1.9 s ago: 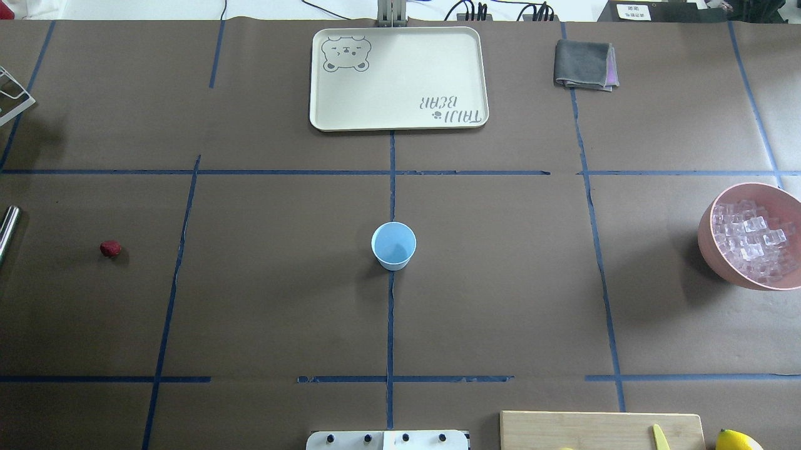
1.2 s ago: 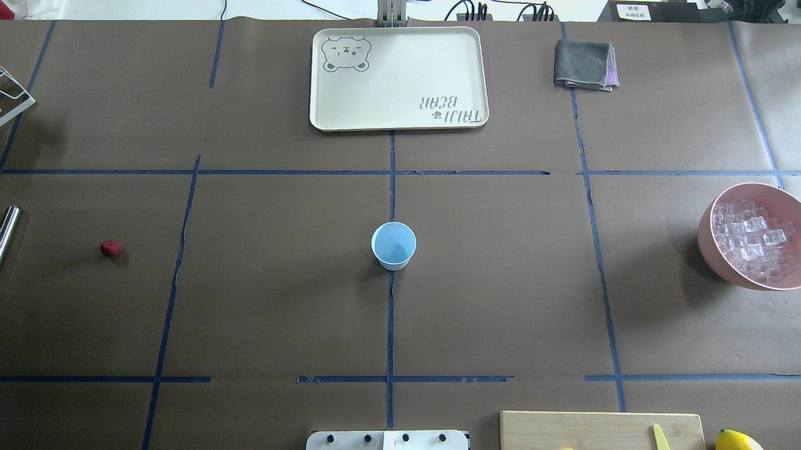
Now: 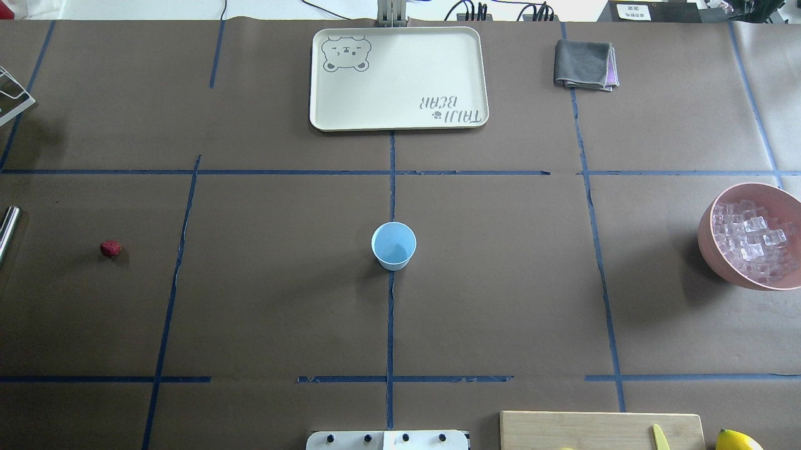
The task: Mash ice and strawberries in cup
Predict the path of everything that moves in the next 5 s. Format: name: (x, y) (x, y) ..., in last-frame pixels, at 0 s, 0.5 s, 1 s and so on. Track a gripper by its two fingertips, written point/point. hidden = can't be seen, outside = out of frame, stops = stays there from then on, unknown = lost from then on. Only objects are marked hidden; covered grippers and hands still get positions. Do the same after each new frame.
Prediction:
robot's right gripper: outside outside (764, 209)/outside (747, 226)/(797, 229) (744, 240)/(783, 241) (741, 247)/(779, 247) (738, 256)/(774, 255) (736, 261)/(772, 259) (732, 257)/(765, 255) (739, 257)/(756, 256) (760, 248)/(772, 247)

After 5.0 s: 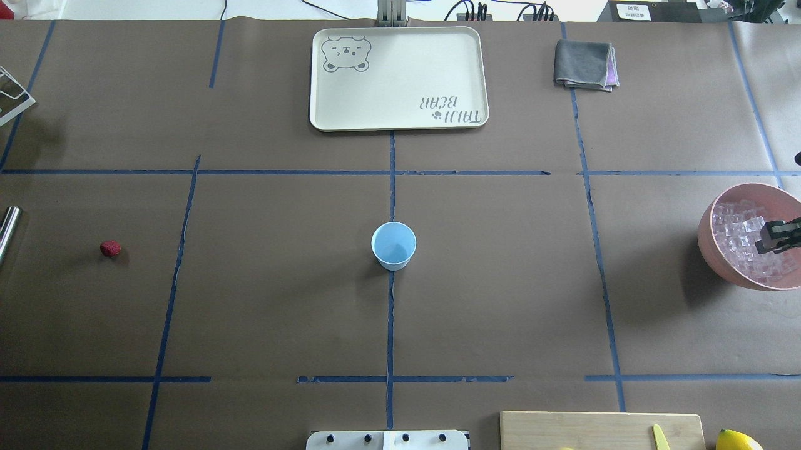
clear ice cube 1: (762, 246) (754, 213) (666, 172) (516, 182) (416, 195) (391, 215) (387, 227) (388, 234) (388, 239) (391, 246) (392, 249)
robot's right gripper: (759, 248)/(771, 248) (751, 206)/(764, 206) (624, 171)/(637, 171) (488, 187)/(502, 188) (387, 200)/(400, 202) (378, 220)/(391, 221) (389, 228)/(401, 229) (387, 239)/(399, 240) (385, 242)/(400, 243) (378, 241)/(414, 245) (369, 238)/(420, 243)

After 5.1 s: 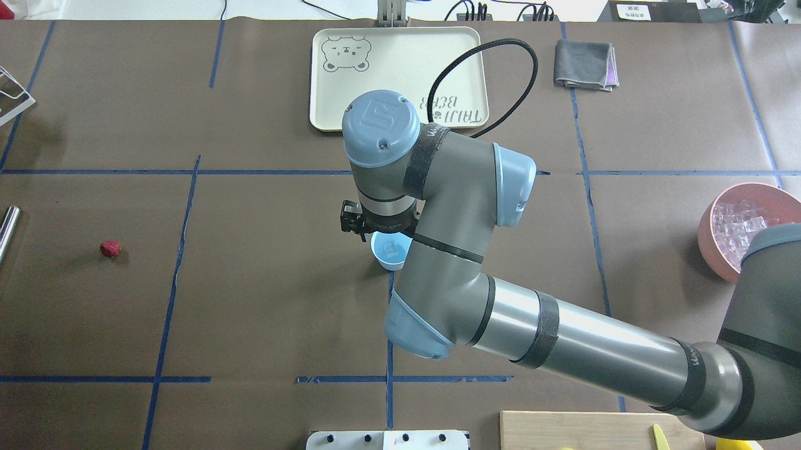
robot's right gripper: (368, 238)/(419, 243) (387, 218)/(441, 225) (498, 211)/(559, 215) (631, 220)/(696, 216) (730, 226)/(792, 214) (758, 239)/outside (776, 248)/outside (776, 247)/outside (771, 242)/outside (769, 243)/outside (764, 246)/(799, 239)

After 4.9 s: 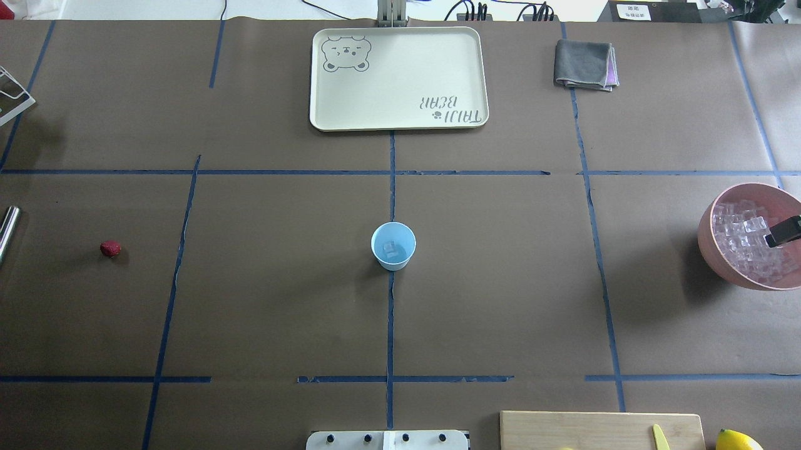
clear ice cube 2: (770, 240) (764, 242) (759, 239) (762, 241) (768, 240) (784, 234) (774, 212) (702, 198) (559, 208) (451, 230) (399, 241)
robot's left gripper: outside outside outside outside outside outside outside outside outside outside/(10, 185) outside/(17, 187)
robot's right gripper: (766, 244)/outside (758, 245)/(791, 238) (754, 243)/(787, 236) (758, 245)/(790, 238) (764, 244)/(782, 240) (784, 240)/(795, 238) (765, 206)/(778, 204) (689, 187)/(702, 187) (541, 211)/(555, 212) (428, 232)/(442, 234) (387, 238)/(400, 240)

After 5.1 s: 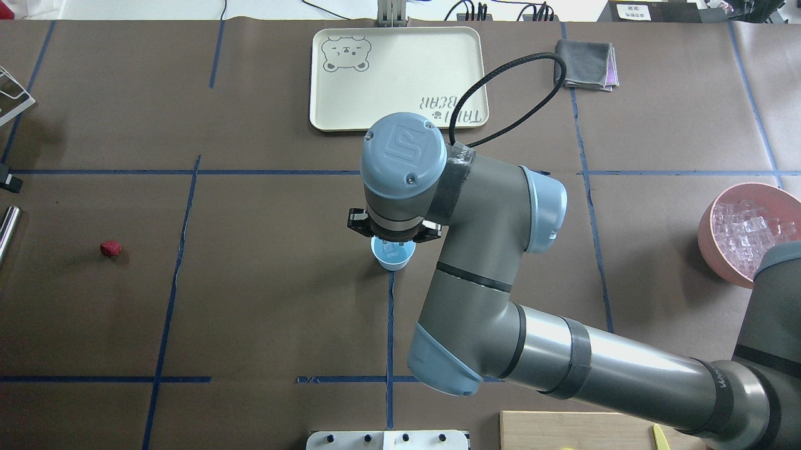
robot's right gripper: (384, 237)/(396, 239) (383, 237)/(395, 238) (381, 238)/(402, 240) (368, 235)/(414, 240) (367, 227)/(419, 233) (475, 213)/(531, 218) (627, 204)/(683, 200) (716, 214)/(767, 206) (729, 224)/(777, 217) (732, 229)/(777, 223) (738, 232)/(773, 227)

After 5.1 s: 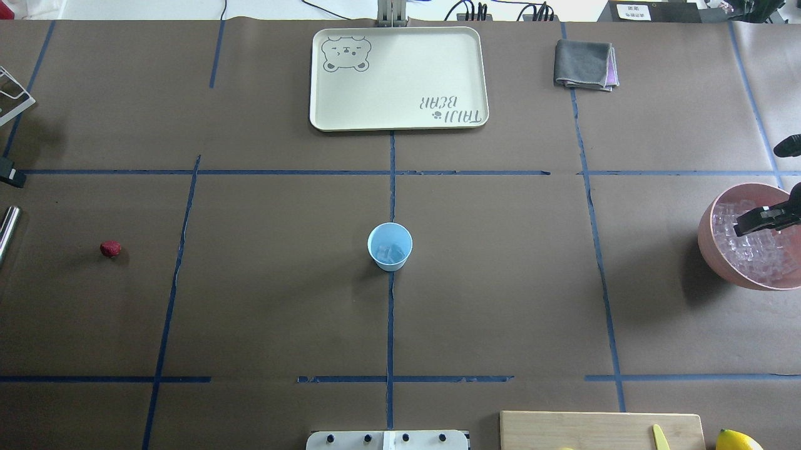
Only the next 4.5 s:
clear ice cube 3: (745, 229) (748, 227) (755, 222) (750, 197) (635, 176) (445, 219) (396, 240) (392, 243) stops
robot's right gripper: (739, 233)/(774, 227) (738, 230)/(769, 225) (759, 218)/(771, 216) (760, 193)/(773, 192) (628, 176)/(641, 176) (445, 217)/(458, 218) (394, 240)/(406, 240) (385, 241)/(397, 242) stops

